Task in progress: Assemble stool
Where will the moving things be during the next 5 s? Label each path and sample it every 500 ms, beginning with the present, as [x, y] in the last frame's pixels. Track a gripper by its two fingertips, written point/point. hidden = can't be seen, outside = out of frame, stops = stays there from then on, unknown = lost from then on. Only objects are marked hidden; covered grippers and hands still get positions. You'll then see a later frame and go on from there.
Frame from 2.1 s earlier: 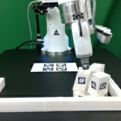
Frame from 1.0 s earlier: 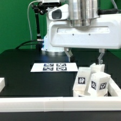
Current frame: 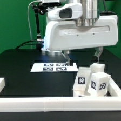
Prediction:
white stool leg: [82, 80] [82, 80] [82, 80] [82, 80] [81, 80] [81, 80] [78, 81] [76, 82] [74, 82] [73, 82] [74, 81]
white stool leg: [99, 85] [99, 85] [99, 85] [99, 84] [99, 84] [98, 84] [96, 84] [95, 84] [93, 84] [93, 85] [94, 85]
white stool leg: [96, 75] [96, 75] [96, 75] [96, 75] [95, 75] [95, 75] [91, 75] [89, 75] [88, 75] [90, 75] [93, 75]
round white stool seat: [90, 93] [90, 93] [90, 93] [90, 93] [90, 93] [89, 93] [87, 93] [85, 93] [84, 93] [84, 93] [86, 93]
gripper: [72, 65]/[93, 63] [73, 66]/[89, 62] [76, 68]/[83, 63] [76, 73]/[78, 66] [77, 76]/[79, 70] [76, 75]/[78, 71] [71, 75]/[78, 72] [69, 74]/[78, 73] [67, 74]/[79, 74] [68, 73]/[80, 74] [71, 72]/[82, 75]

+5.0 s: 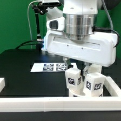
white stool leg: [74, 81] [75, 81] [77, 80] [80, 79] [83, 78] stops
white stool leg: [94, 85] [95, 85] [96, 85] [98, 86] stops
white stool leg: [93, 75] [94, 75] [98, 76] [104, 76] [109, 77] stops
round white stool seat: [86, 93] [87, 93] [90, 93] [94, 93] [96, 93] stops
gripper: [71, 72]/[82, 75] [73, 72]/[82, 75] [78, 71]/[83, 76] [84, 71]/[85, 75] [89, 71]/[87, 75] [90, 71]/[87, 74] [90, 70]/[87, 74] [91, 64]/[88, 69] [87, 63]/[92, 69] [82, 62]/[96, 68] [79, 62]/[99, 67]

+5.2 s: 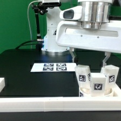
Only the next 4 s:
white stool leg: [83, 78] [83, 78] [83, 78] [83, 78] [83, 78] [83, 77] [82, 76] [82, 75] [84, 75]
white stool leg: [98, 85] [98, 85] [98, 85] [98, 85] [98, 85] [95, 85] [89, 85] [84, 85] [81, 84]
white stool leg: [109, 78] [109, 78] [109, 78] [109, 78] [109, 78] [108, 78] [106, 79] [104, 80] [104, 81]
round white stool seat: [96, 93] [96, 93] [96, 93] [96, 93] [96, 93] [95, 93] [92, 93] [90, 92] [89, 92]
gripper: [78, 63]/[100, 66] [76, 64]/[97, 65] [77, 64]/[95, 63] [78, 64]/[92, 62] [79, 69]/[92, 67] [79, 72]/[90, 70] [80, 71]/[88, 70] [78, 69]/[88, 70] [77, 69]/[91, 70]

